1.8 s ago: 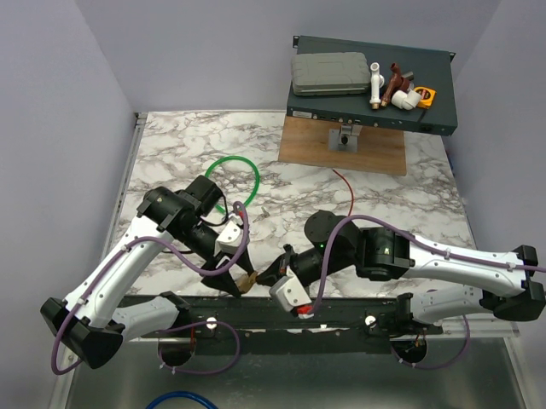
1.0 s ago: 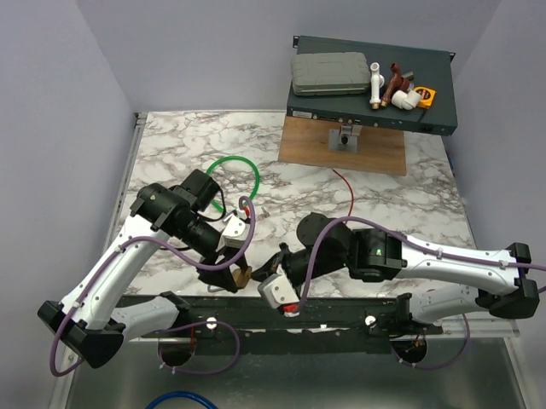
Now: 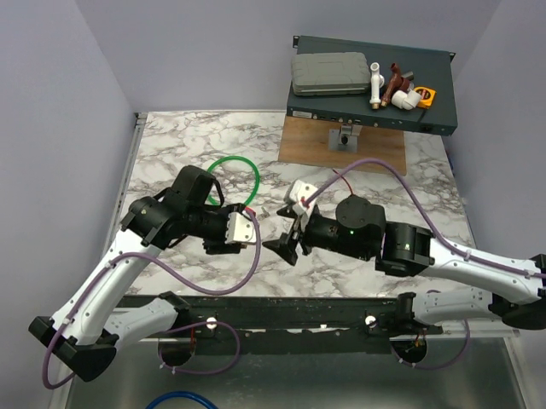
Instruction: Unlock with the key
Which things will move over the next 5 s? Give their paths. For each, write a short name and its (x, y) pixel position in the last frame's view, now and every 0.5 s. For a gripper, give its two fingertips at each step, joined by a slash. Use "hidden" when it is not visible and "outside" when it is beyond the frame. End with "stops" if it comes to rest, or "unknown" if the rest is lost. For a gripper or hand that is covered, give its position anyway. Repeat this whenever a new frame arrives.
brass padlock: hidden (240, 233) (236, 230) (238, 230) (241, 231) (241, 231) (240, 231) (249, 240) (248, 244) (245, 244) (241, 243)
robot's left gripper: (243, 228)/(241, 249) (235, 215)/(234, 235) (236, 221)/(235, 241) (236, 218)/(236, 238) (239, 215)/(240, 236) (240, 215)/(241, 235) (241, 209)/(243, 233) (239, 209)/(243, 247) (253, 240)/(251, 261) (252, 244)/(252, 250) (248, 245)/(248, 250)
robot's right gripper: (263, 240)/(277, 211) (252, 218)/(265, 201) (244, 219)/(256, 202) (245, 227)/(256, 211) (244, 229)/(255, 213) (234, 225)/(241, 215) (238, 218)/(239, 217) (251, 233)/(252, 231) (248, 232)/(248, 230) (246, 238)/(246, 232) (261, 229)/(263, 213)

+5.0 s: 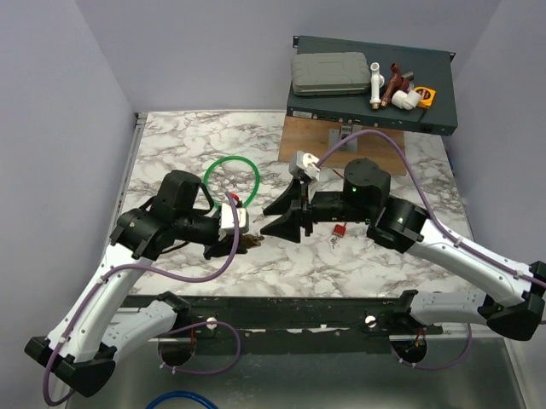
brass padlock: (241, 243) (241, 247) (241, 249) (240, 247) (235, 241) (232, 229) hidden (241, 235) (242, 237) (248, 242) (256, 243)
robot's left gripper: (248, 245)/(248, 250) (245, 250)/(245, 255) (245, 252)/(245, 257) (245, 251)/(245, 256) (237, 239)/(237, 244) (232, 227)/(233, 233) (241, 222)/(242, 227) (250, 238)/(250, 243) (252, 240)/(252, 245) (242, 223)/(244, 247) (233, 246)/(233, 258)
robot's right gripper: (260, 229)/(262, 213) (261, 239)/(262, 230) (260, 247)/(260, 239) (256, 240)/(256, 240) (249, 233)/(249, 233) (244, 223)/(244, 223) (253, 223)/(257, 208) (255, 229)/(255, 212) (249, 238)/(249, 234) (254, 240)/(254, 238) (257, 237)/(257, 235)

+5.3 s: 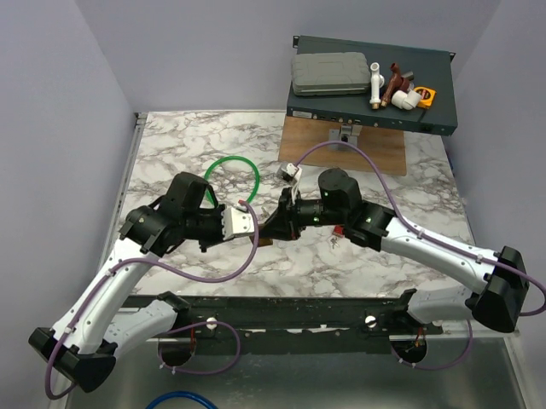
brass padlock: (258, 239) hidden hidden (306, 213) (310, 215) (313, 215) (314, 215) (314, 215) hidden (314, 215) (314, 215)
green cable lock: (231, 186) (231, 186) (231, 186) (231, 186) (231, 186) (231, 186) (231, 186) (231, 186) (225, 196) (216, 217) (215, 228)
robot's left gripper: (234, 237)/(234, 238) (257, 212)/(257, 214) (285, 201)/(284, 205) (270, 197)/(272, 207) (226, 205)/(238, 232) (189, 199)/(211, 221) (154, 204)/(182, 213) (157, 213)/(186, 222) (157, 215)/(186, 224) (159, 218)/(188, 228) (164, 220)/(191, 230)
robot's right gripper: (259, 230)/(260, 228) (284, 211)/(285, 211) (308, 205)/(310, 205) (313, 218)/(314, 218) (314, 214)/(321, 216) (306, 189)/(326, 189) (250, 182)/(274, 175) (216, 219)/(231, 208) (218, 216)/(224, 211) (219, 267)/(221, 261) (223, 256)/(236, 234)

